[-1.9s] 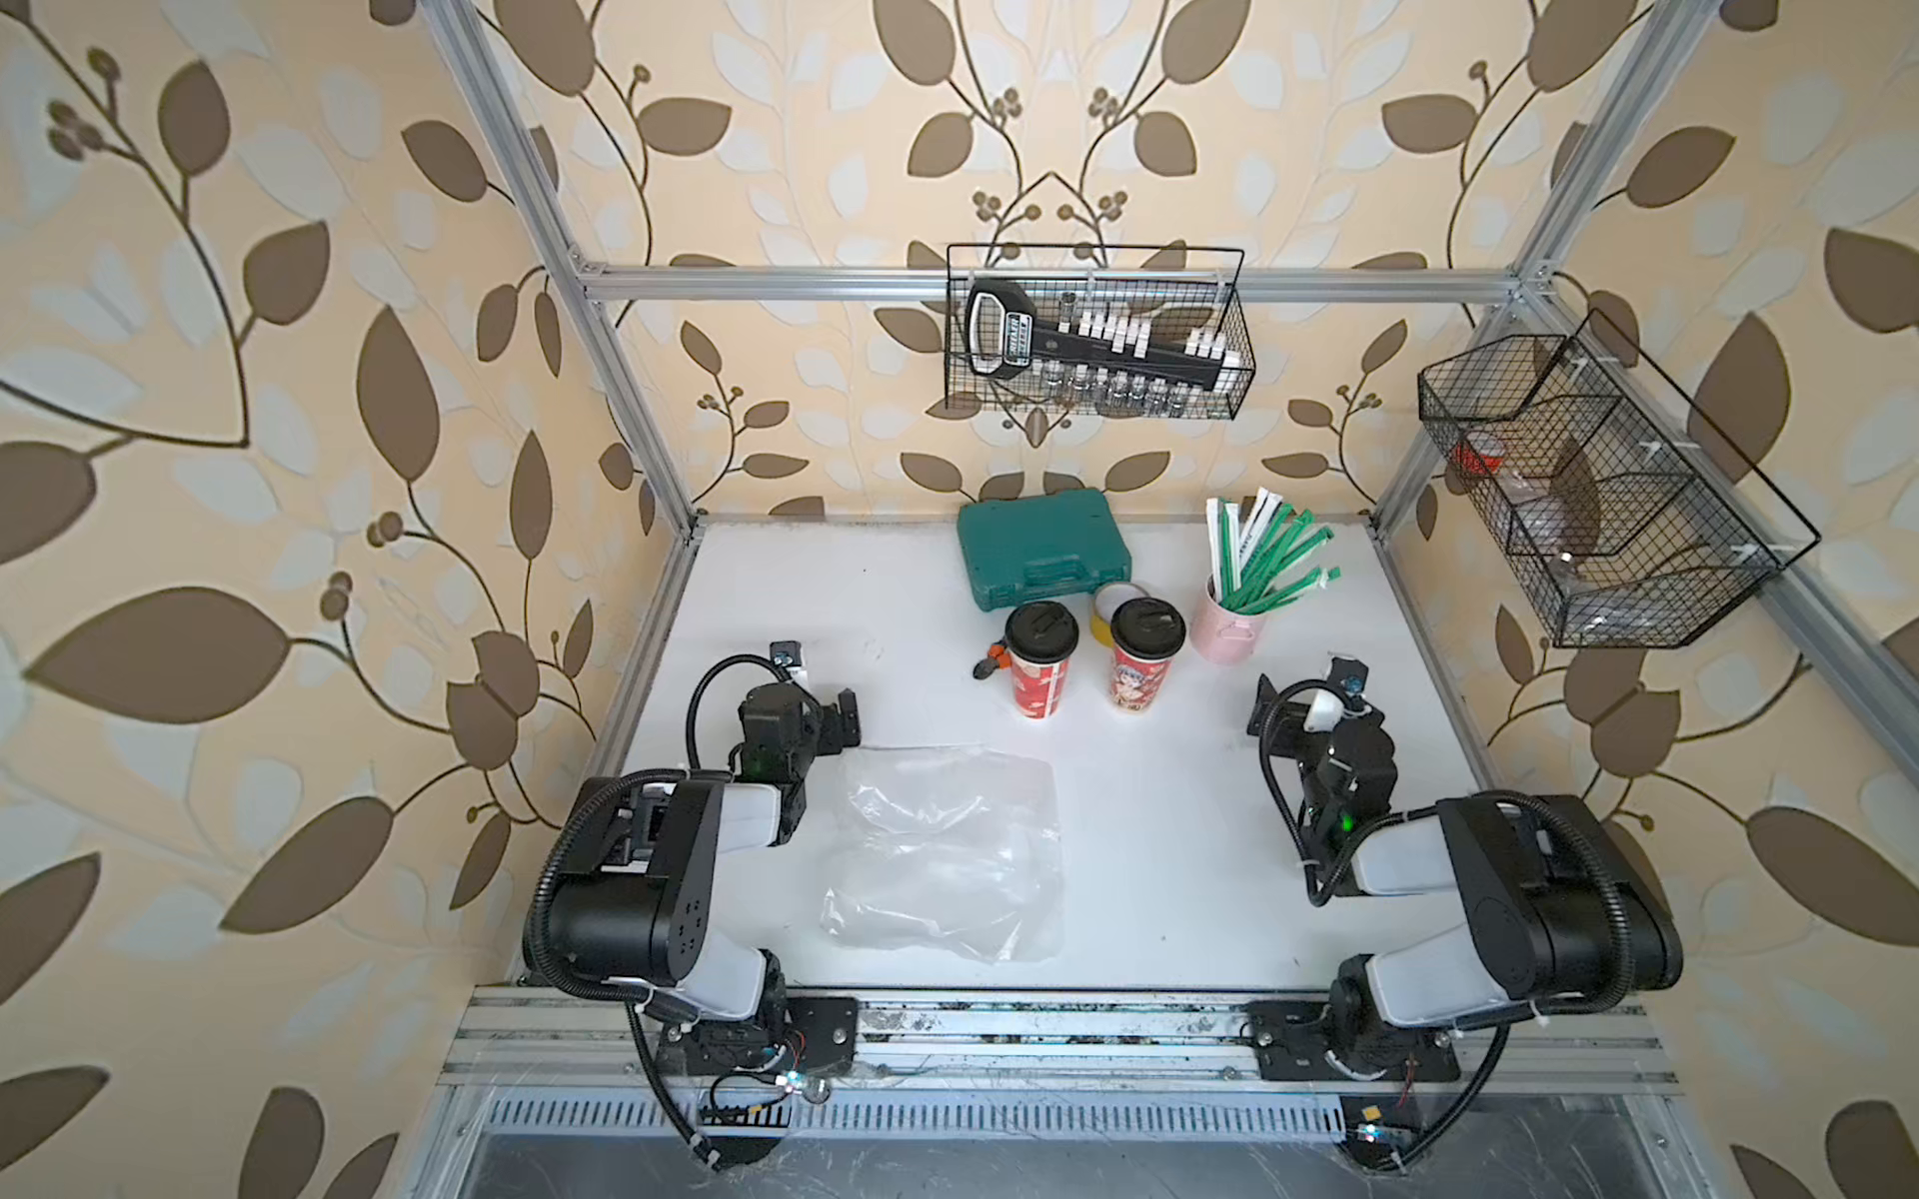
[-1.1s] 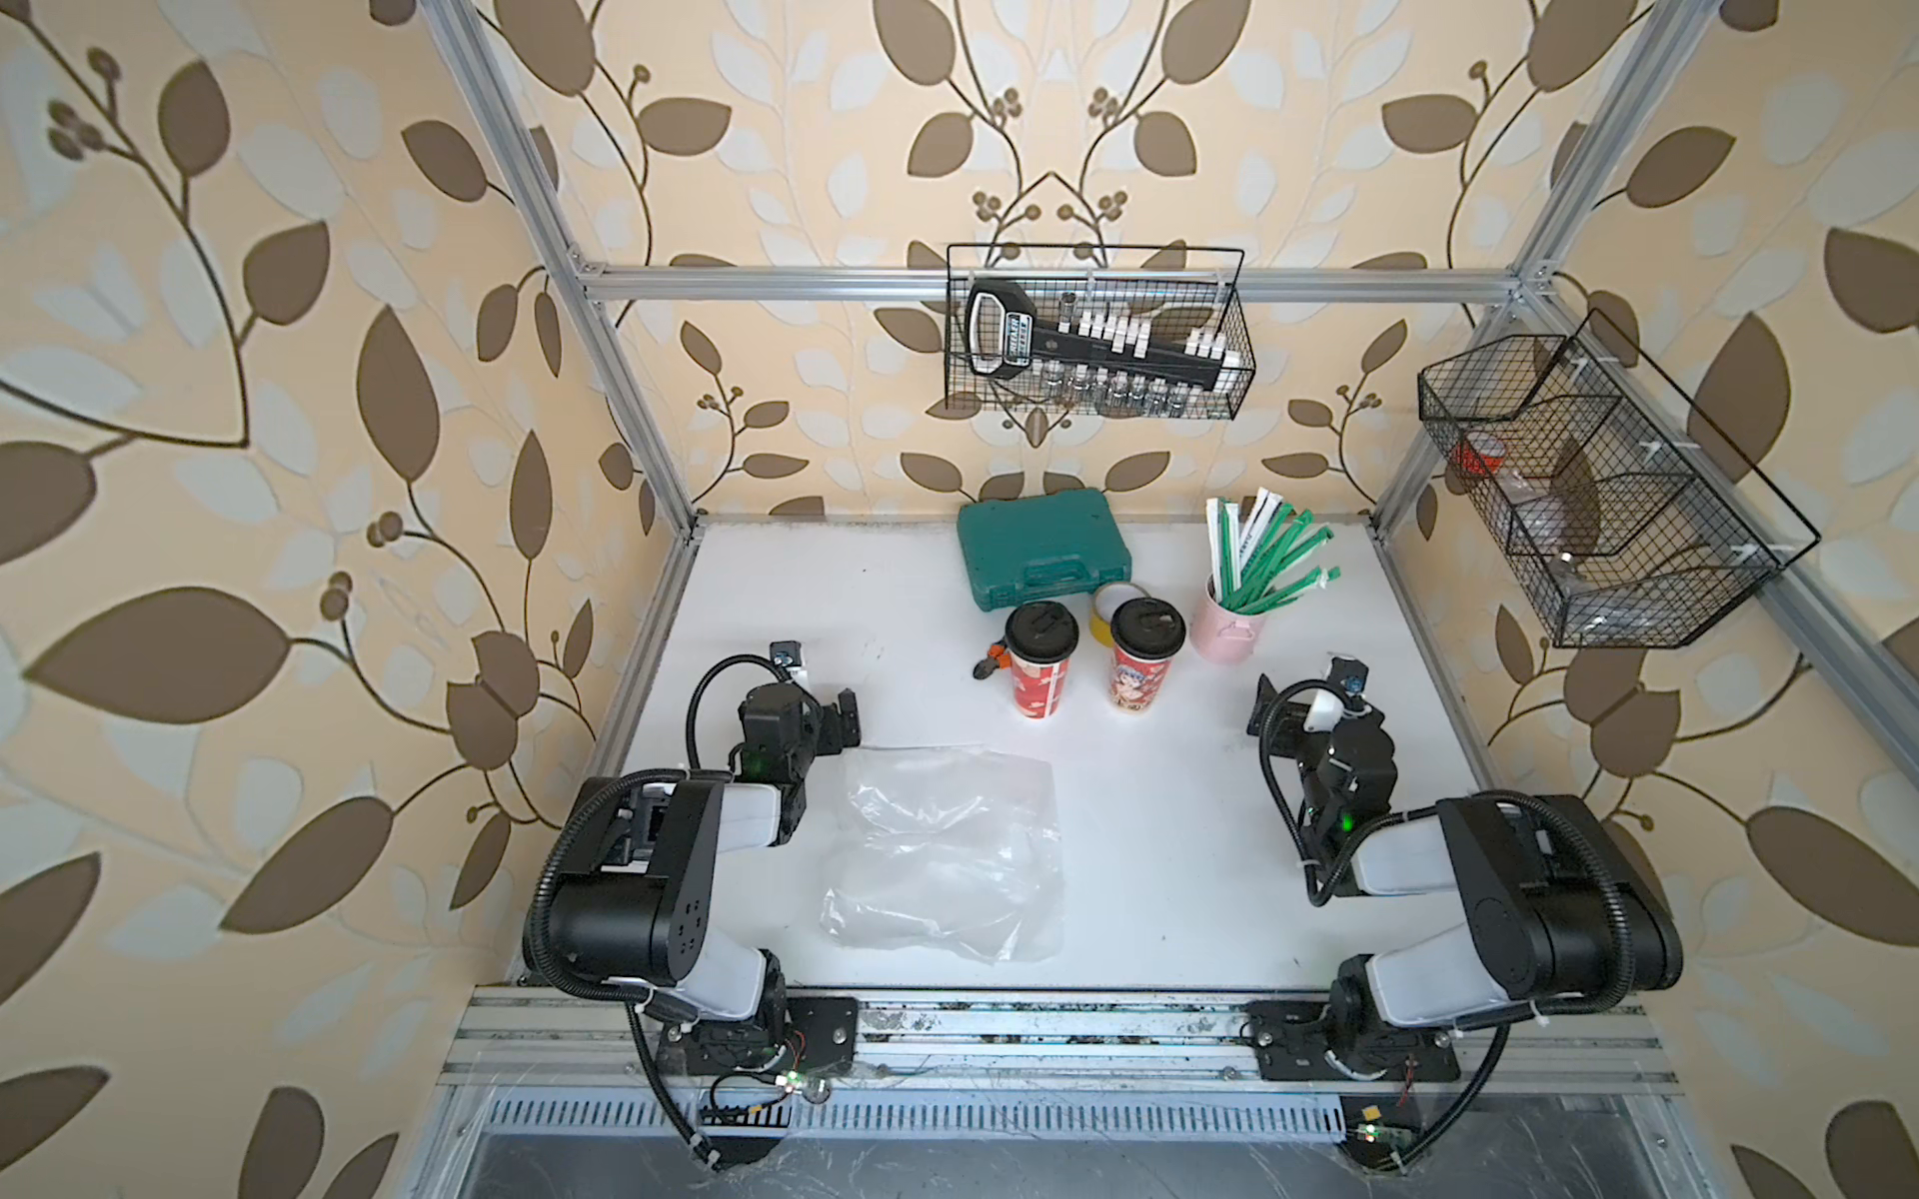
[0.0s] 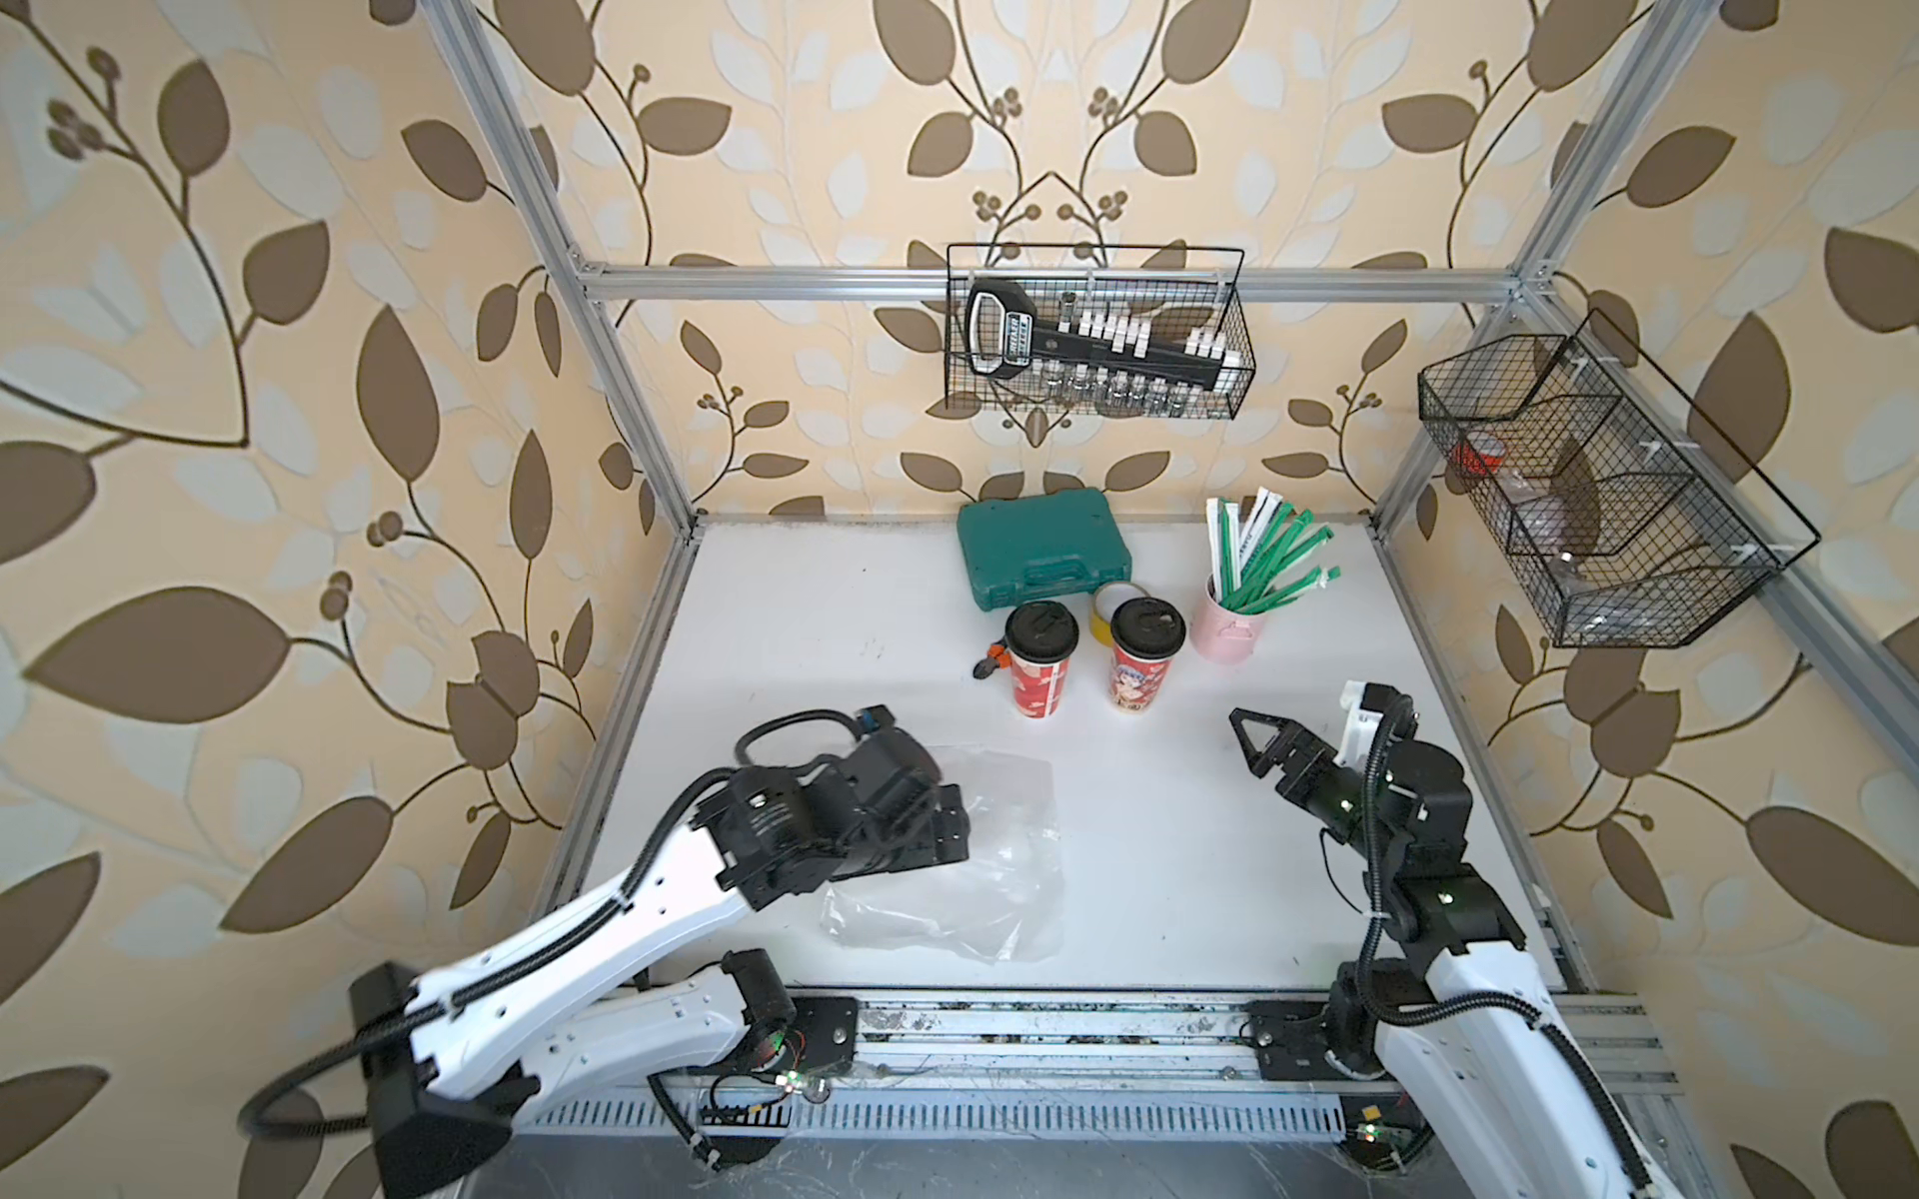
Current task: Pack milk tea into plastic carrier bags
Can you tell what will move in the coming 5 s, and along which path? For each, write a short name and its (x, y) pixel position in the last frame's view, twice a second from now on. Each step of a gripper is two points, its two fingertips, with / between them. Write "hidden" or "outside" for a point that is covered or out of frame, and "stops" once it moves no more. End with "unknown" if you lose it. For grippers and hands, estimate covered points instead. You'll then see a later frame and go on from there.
clear plastic carrier bag: (941, 851) (941, 851) (941, 851) (948, 851) (995, 842) (1108, 801) (1095, 803) (1052, 789) stops
robot's left gripper: (883, 841)/(967, 826) (1017, 848)/(1073, 849) (1031, 849)/(1077, 852) (1042, 840)/(1068, 842) (1076, 820)/(1079, 820) (1093, 739)/(1096, 739) (1038, 767)/(1040, 766) (998, 767)/(1000, 767) (968, 781)/(970, 780) stops
robot's right gripper: (1234, 716)/(1275, 744) (1226, 746)/(1272, 780) (1227, 747)/(1273, 781) (1226, 750)/(1272, 784) (1207, 764)/(1248, 793) (1195, 723)/(1233, 736) (1116, 799)/(1158, 792) (1108, 741)/(1177, 728) (1134, 669)/(1213, 662) (1121, 643)/(1197, 634) (1116, 637)/(1192, 627)

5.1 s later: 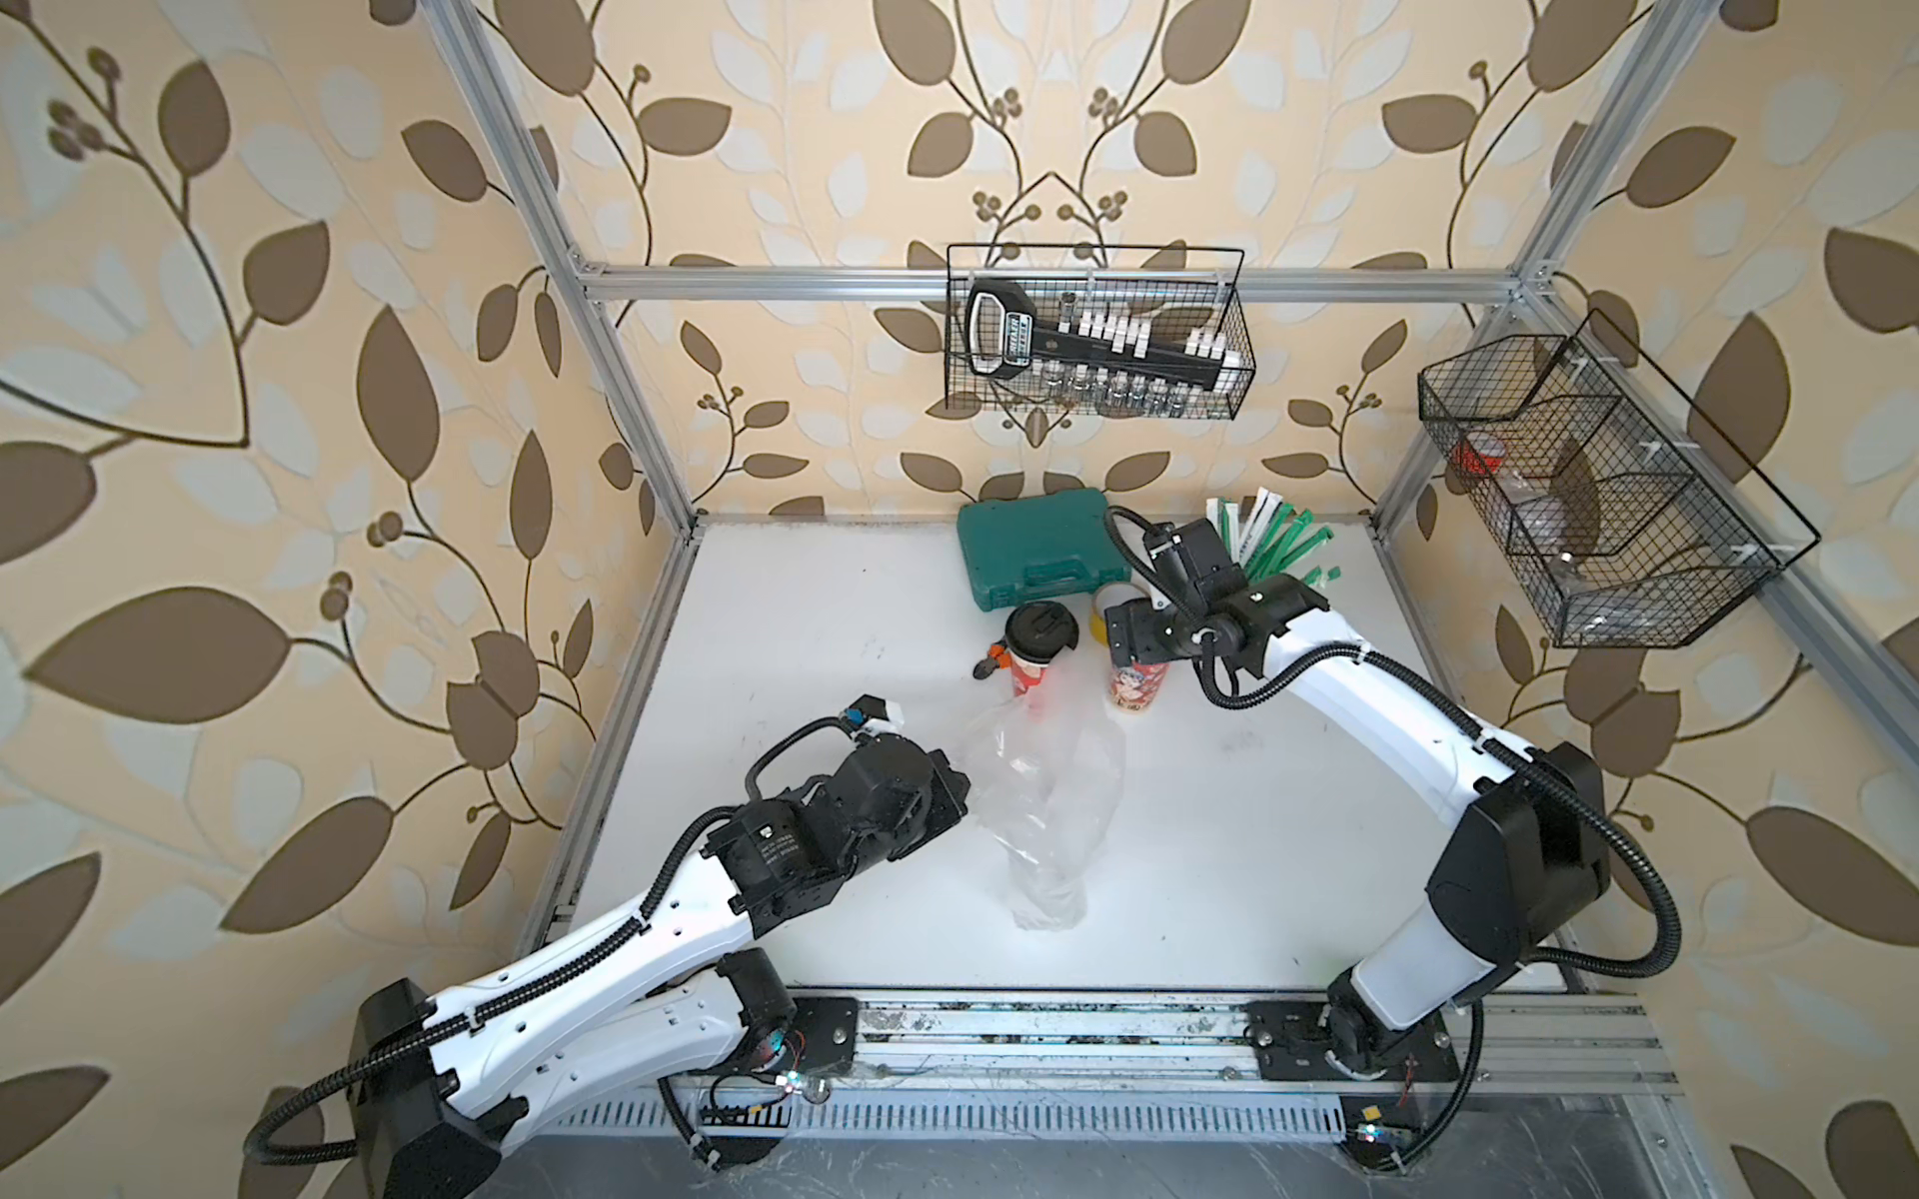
red and white milk tea cup with black lid: (1142, 653) (1136, 653) (1139, 644) (1114, 618) (1067, 684) (1093, 758) (1071, 787) (1057, 807) (1045, 825) (1037, 839) (1031, 851)
robot's right gripper: (1112, 637)/(1186, 627) (1106, 641)/(1179, 630) (1113, 631)/(1180, 622) (1118, 594)/(1193, 573) (1053, 710)/(1121, 668) (1081, 759)/(1146, 719) (1045, 793)/(1104, 751) (1040, 814)/(1098, 771) (1026, 829)/(1082, 787) (1021, 843)/(1075, 800) (1011, 852)/(1070, 800)

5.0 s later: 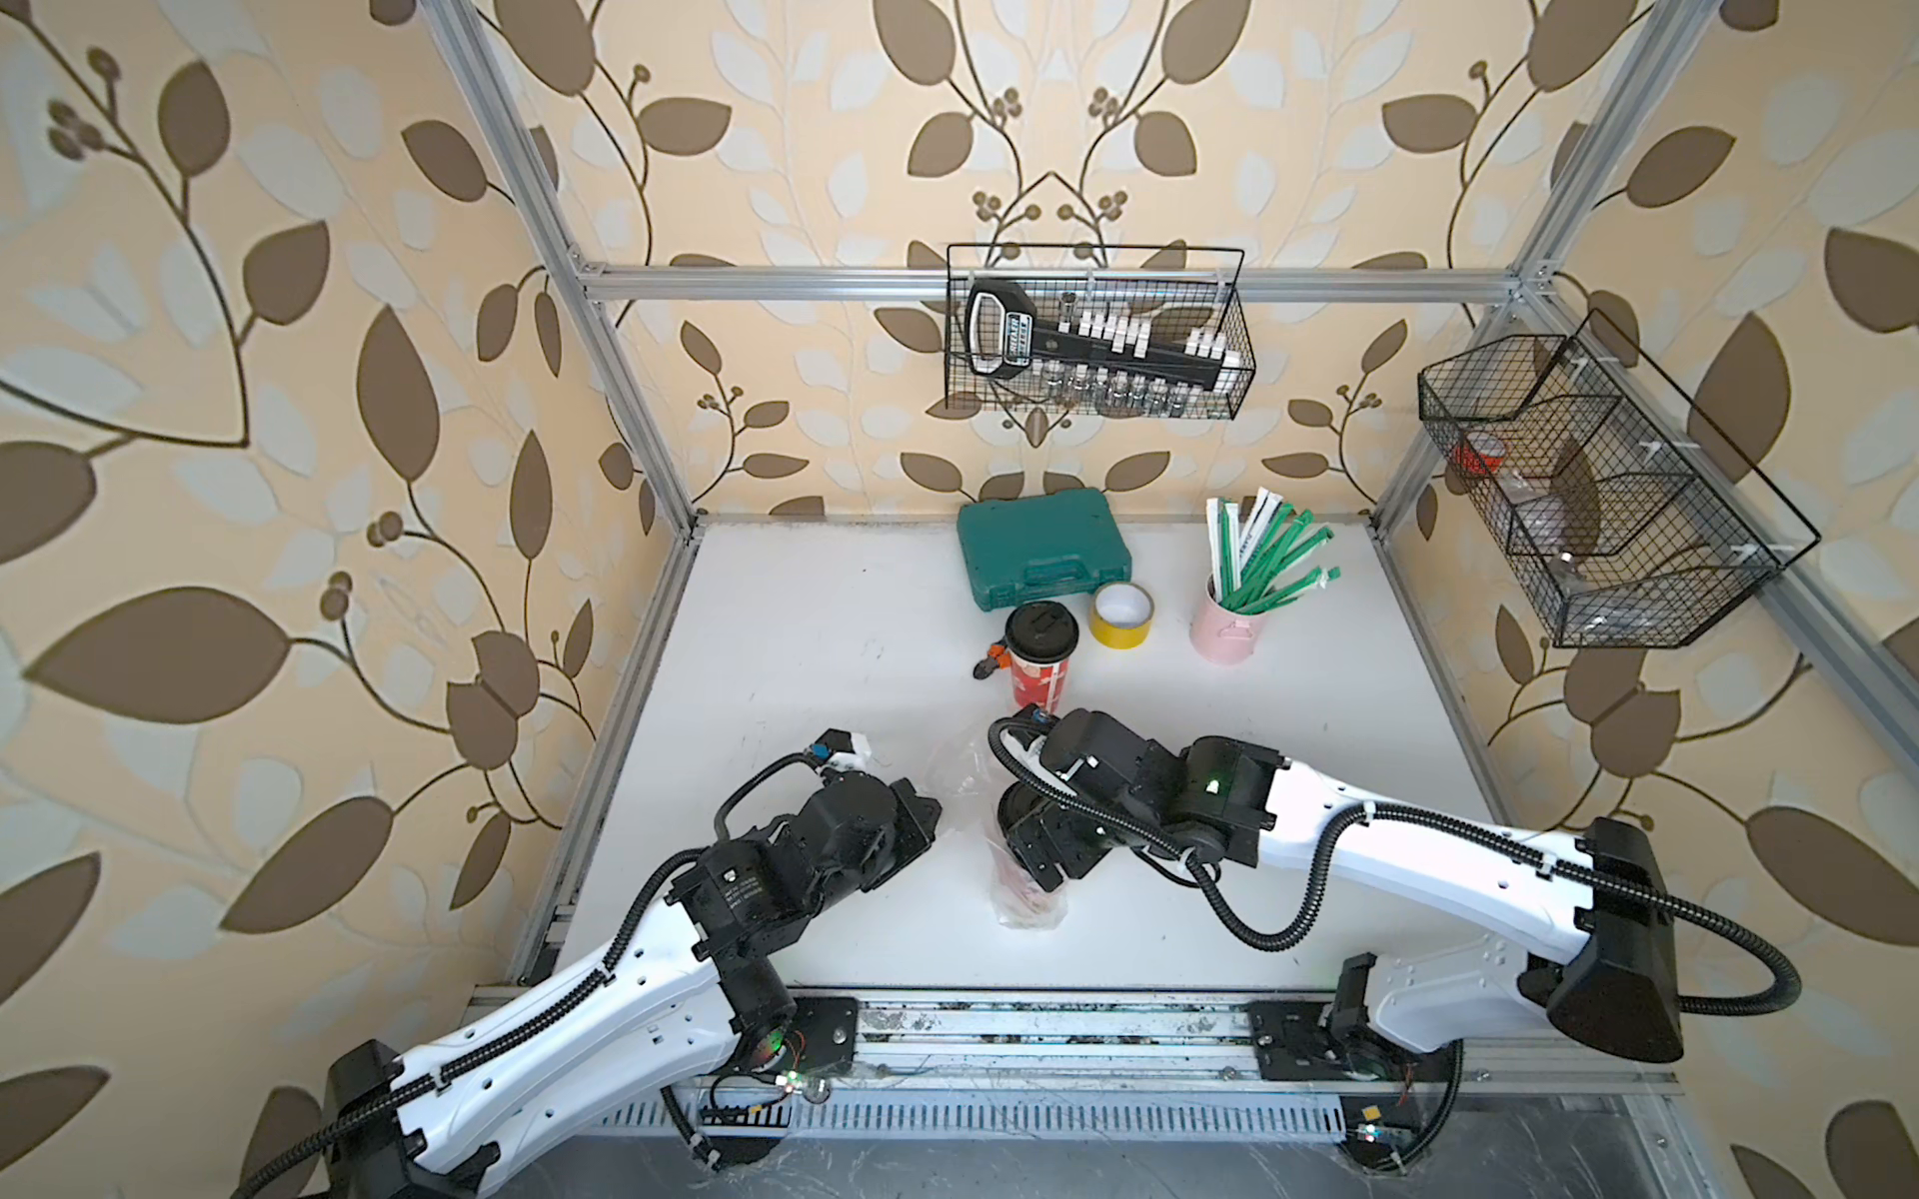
robot's right gripper: (1011, 852)/(1070, 800) (1012, 805)/(1079, 750) (1075, 776)/(1126, 752) (1073, 757)/(1075, 756) (1062, 755)/(1073, 751) (1059, 682)/(1135, 655) (1041, 638)/(1112, 624) (1010, 633)/(1077, 616) stops

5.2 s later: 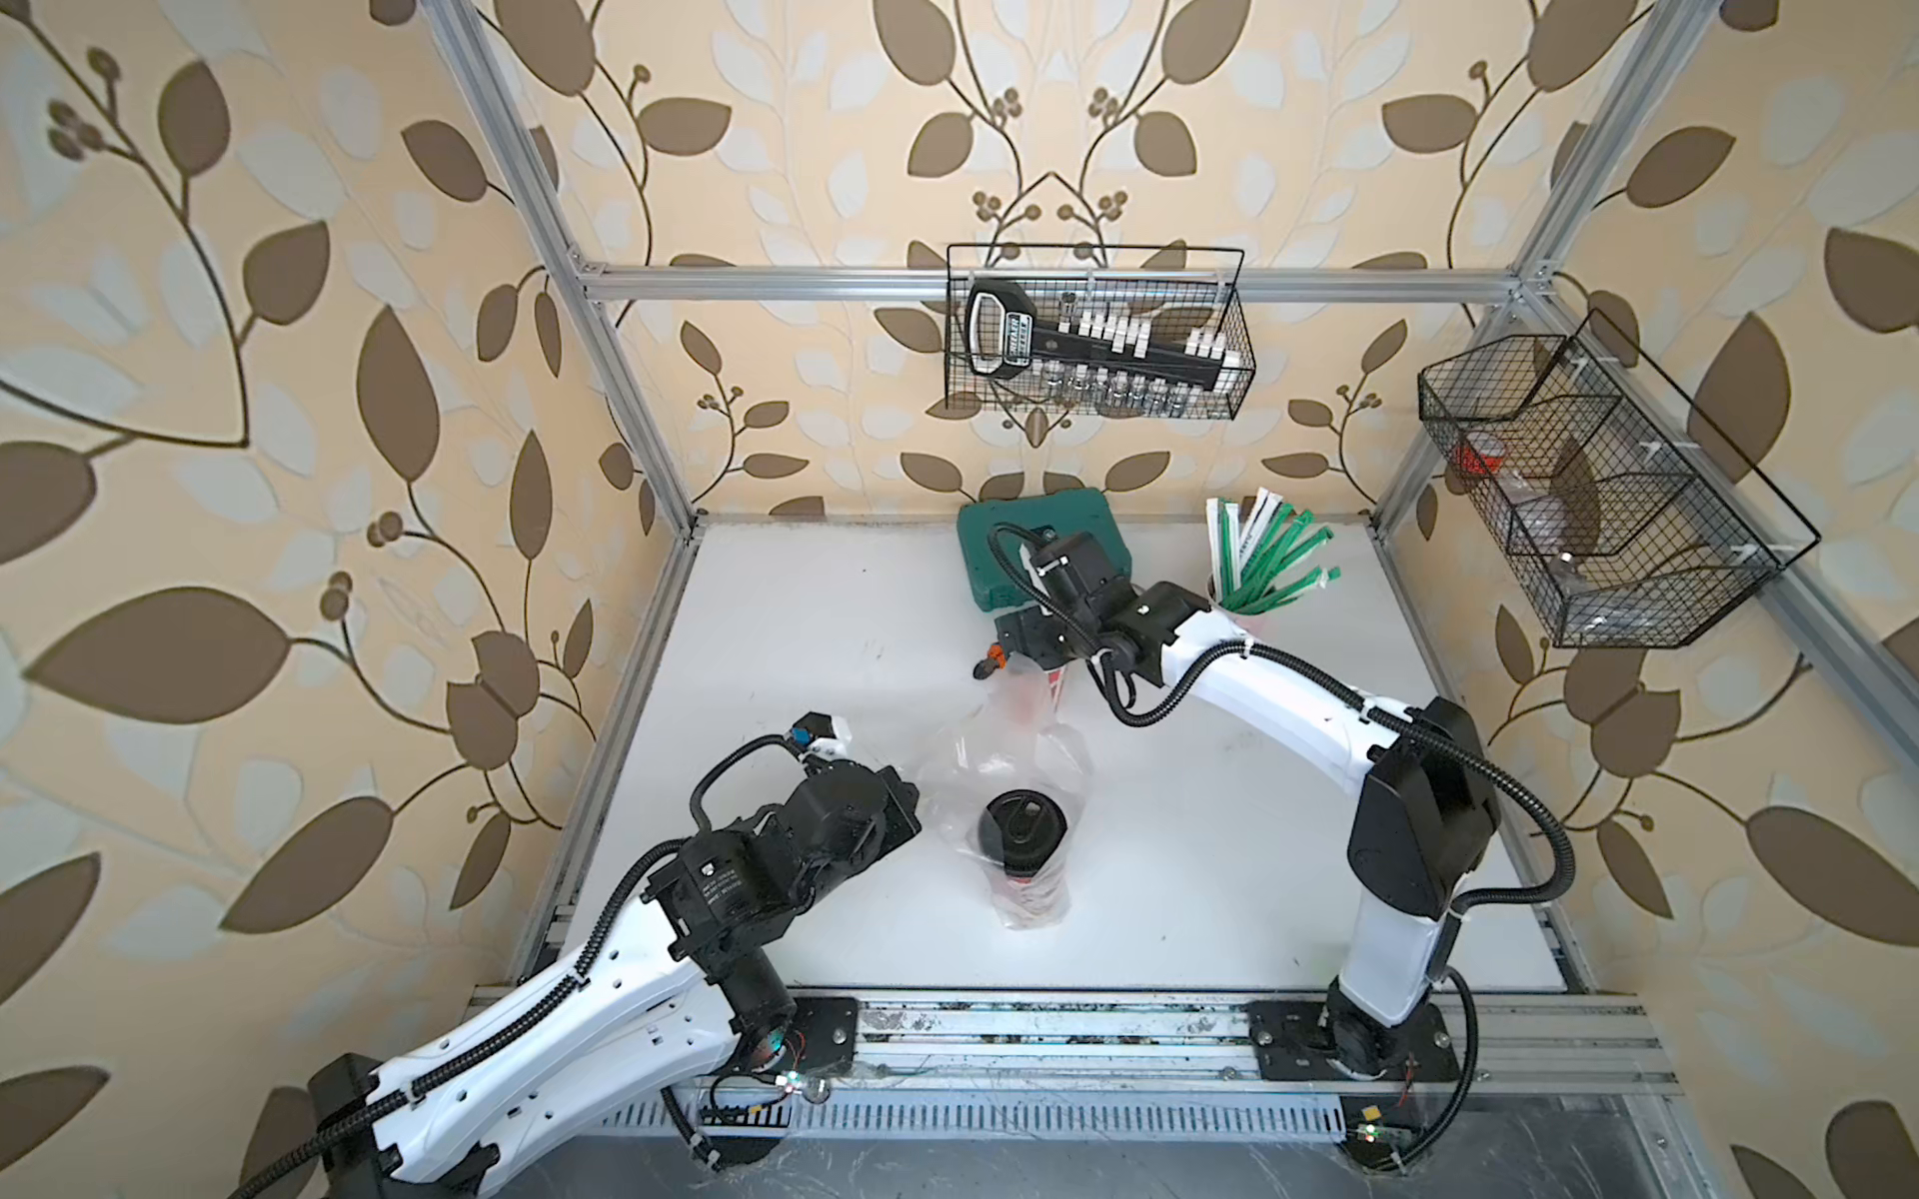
red milk tea cup with black lid: (1037, 656) (1037, 656) (1044, 633) (1047, 614) (1023, 659) (1011, 707) (1007, 723) (1007, 740) (1010, 748) stops
robot's right gripper: (1003, 639)/(1072, 617) (1001, 647)/(1070, 626) (1006, 640)/(1070, 621) (1027, 577)/(1098, 554) (1007, 648)/(1073, 602) (986, 706)/(1050, 660) (981, 711)/(1045, 668) (973, 724)/(1035, 682) stops

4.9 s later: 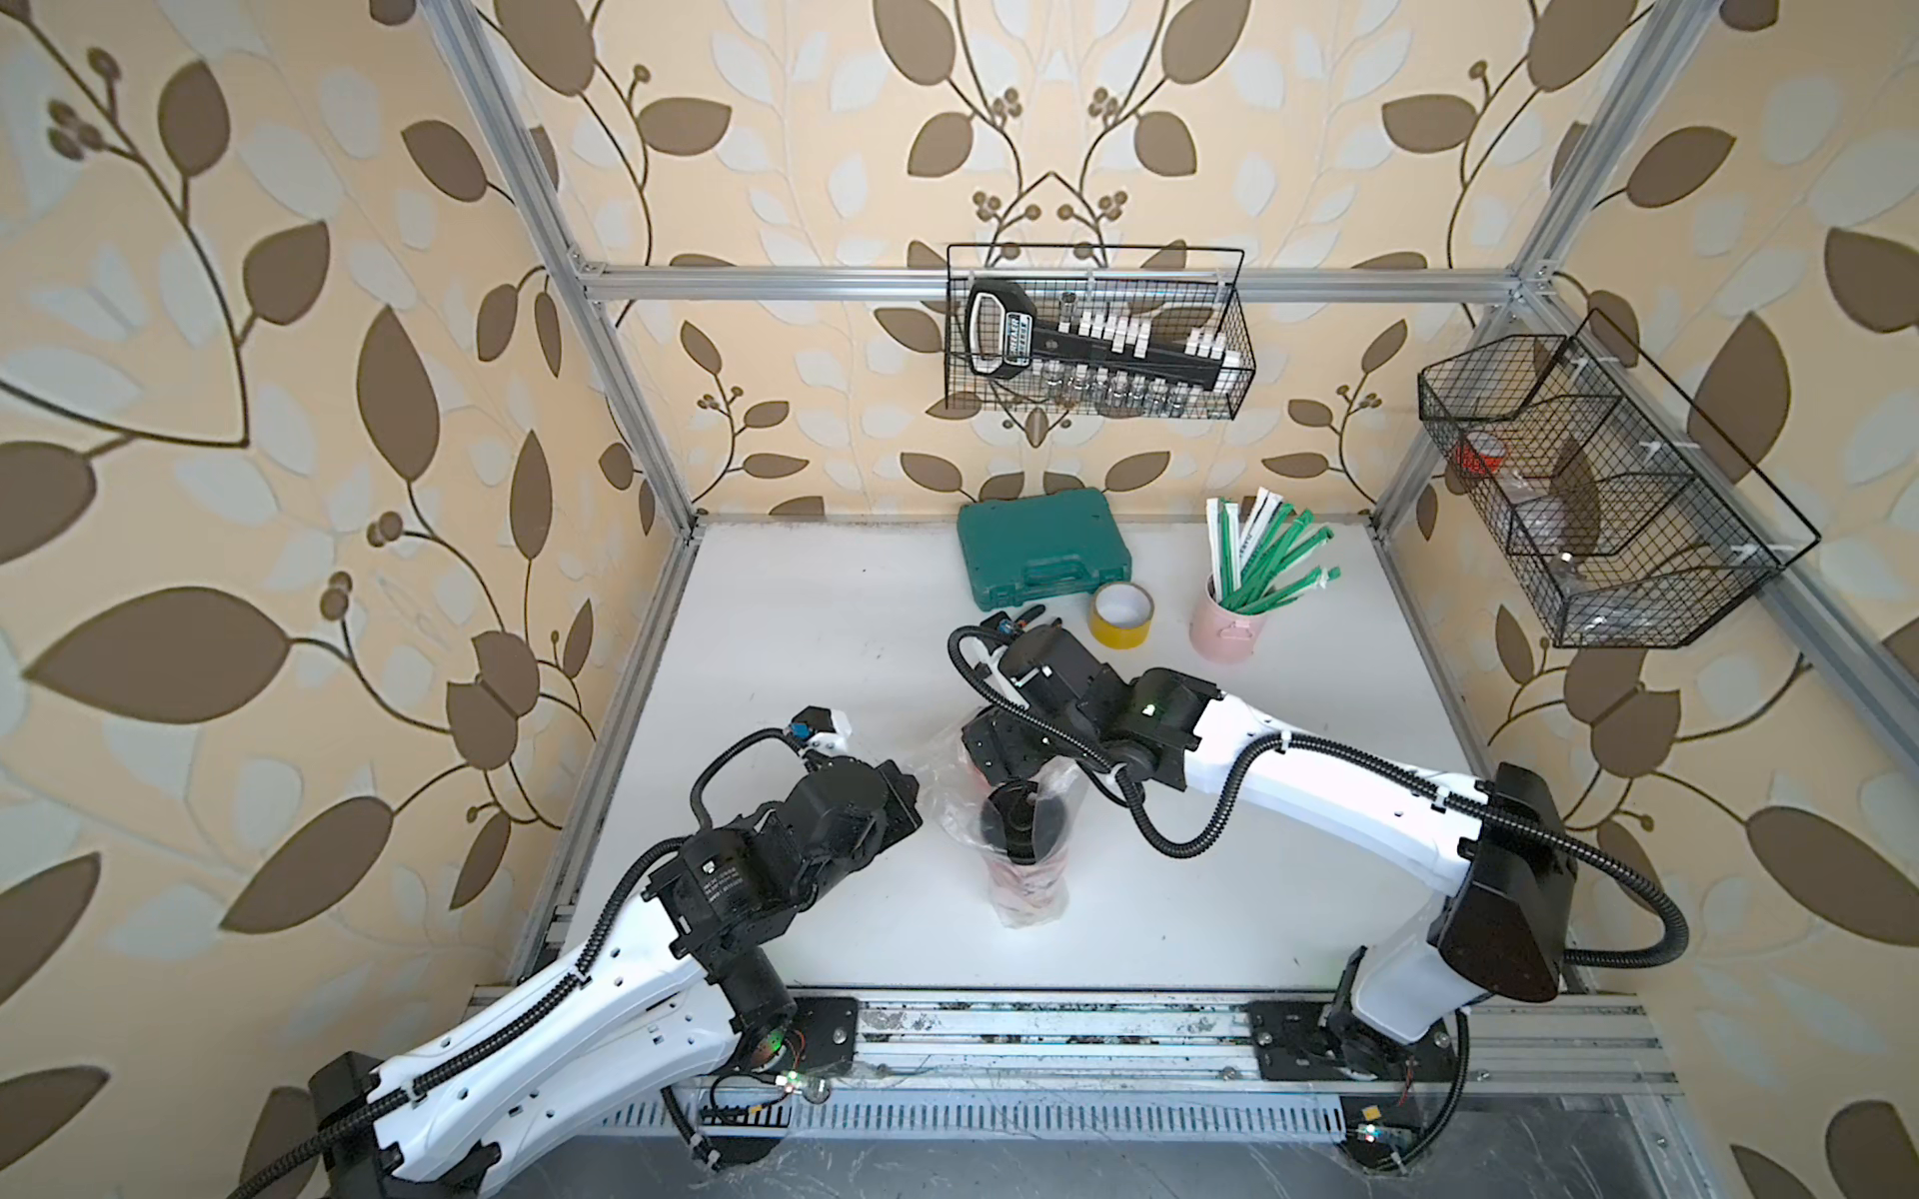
robot's left gripper: (912, 784)/(914, 783) (912, 785)/(913, 784) (912, 786)/(914, 784) (922, 762)/(924, 761) (932, 749)/(934, 748) stops
robot's right gripper: (968, 740)/(1036, 697) (981, 701)/(1054, 657) (1037, 735)/(1084, 714) (1056, 717)/(1058, 716) (1065, 710)/(1068, 709) (1050, 715)/(1086, 706) (1170, 602)/(1216, 599) (1228, 599)/(1268, 606) (1226, 583)/(1254, 593) (1235, 592)/(1242, 595) (1271, 545)/(1274, 546)

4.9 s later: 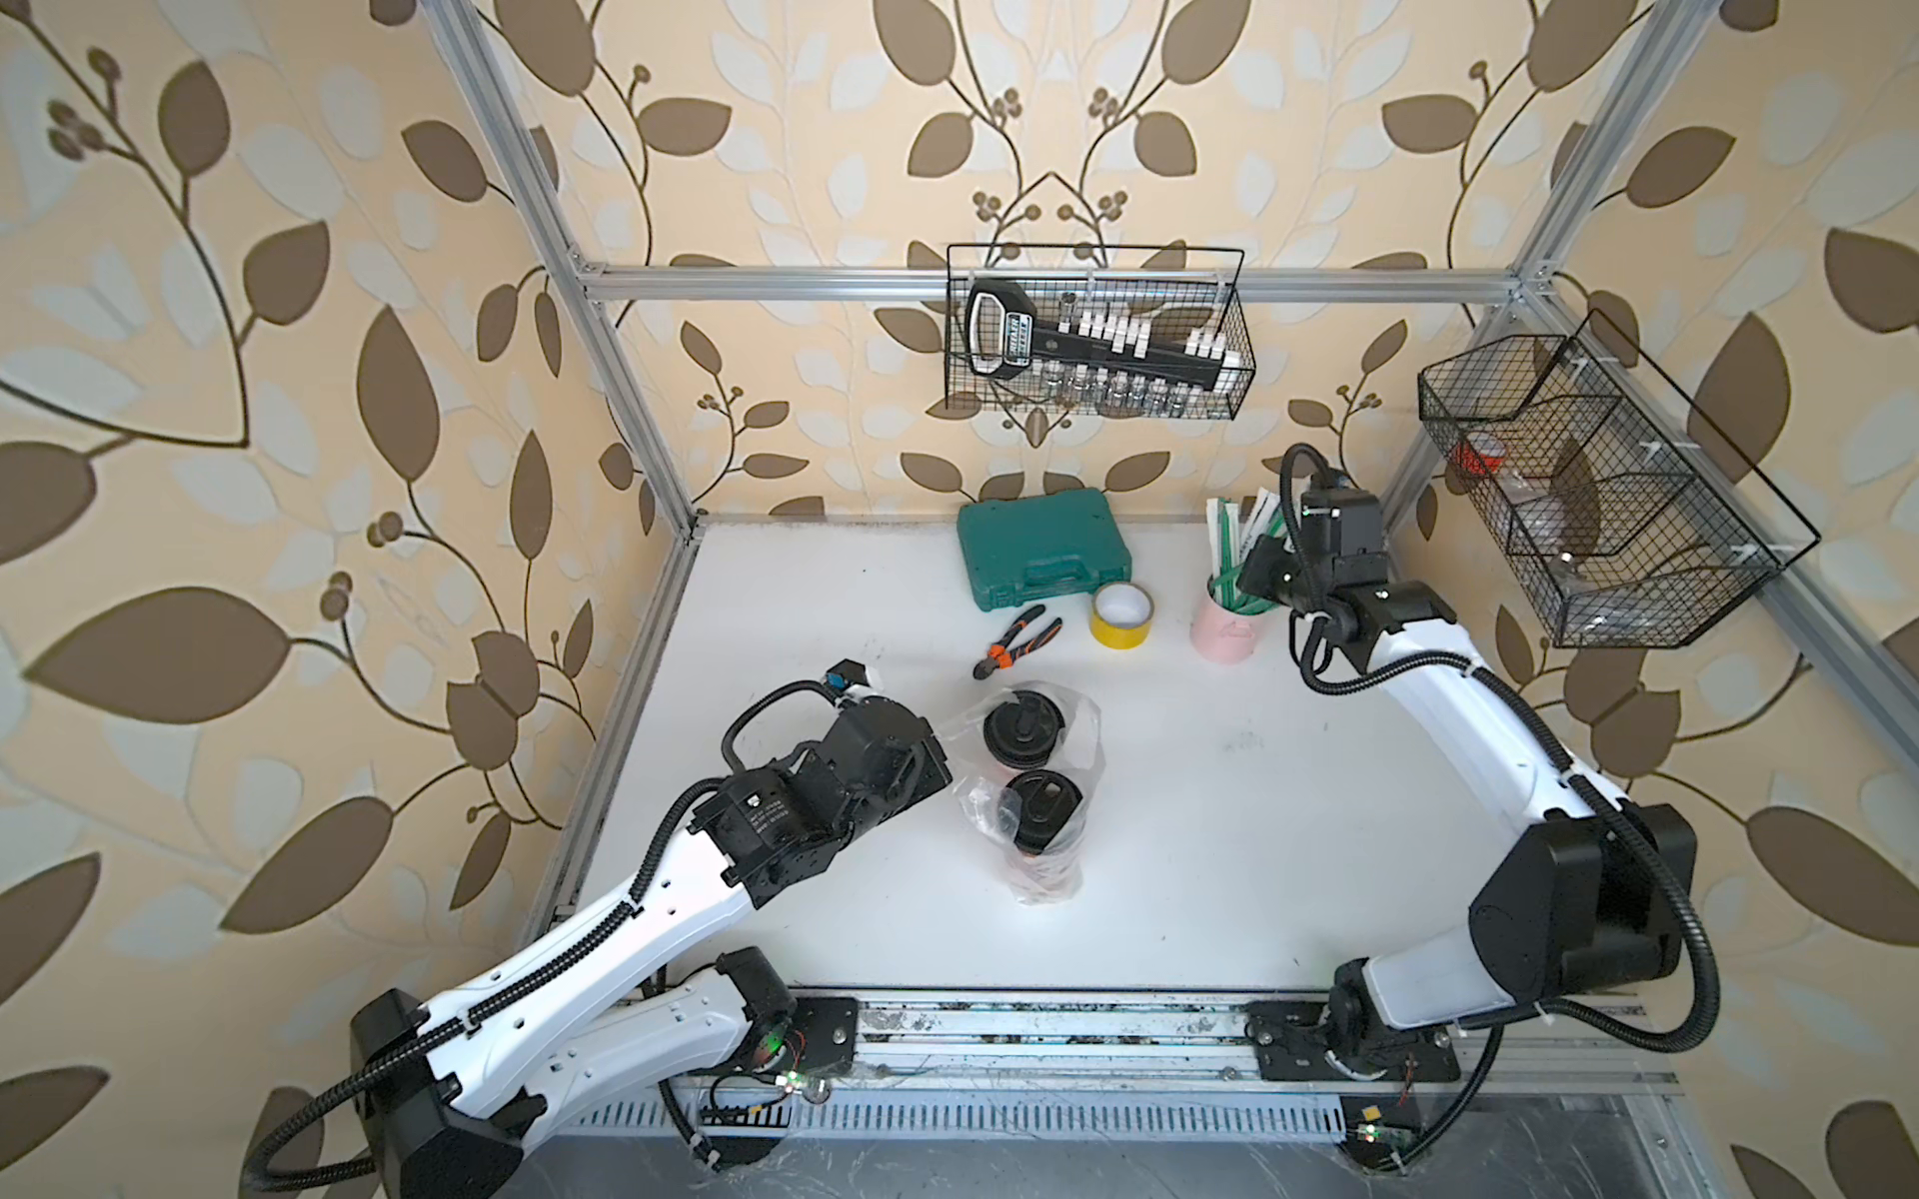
green wrapped straw: (1274, 573) (1245, 571) (1155, 613) (1097, 648) (1059, 665) (1052, 657) (1050, 652) (1052, 641) (1058, 629) (1060, 638) (1057, 651)
robot's left gripper: (936, 749)/(938, 748) (943, 741)/(945, 739) (950, 741)/(952, 740) (951, 738)/(953, 737) (956, 737)/(958, 736) (960, 736)/(962, 735) (968, 721)/(970, 720) stops
robot's right gripper: (1261, 558)/(1263, 559) (1279, 525)/(1282, 525) (1163, 642)/(1165, 641) (1070, 687)/(1072, 685) (1058, 657)/(1060, 655) (1047, 650)/(1049, 648) (1034, 651)/(1037, 649) (1052, 640)/(1055, 638) stops

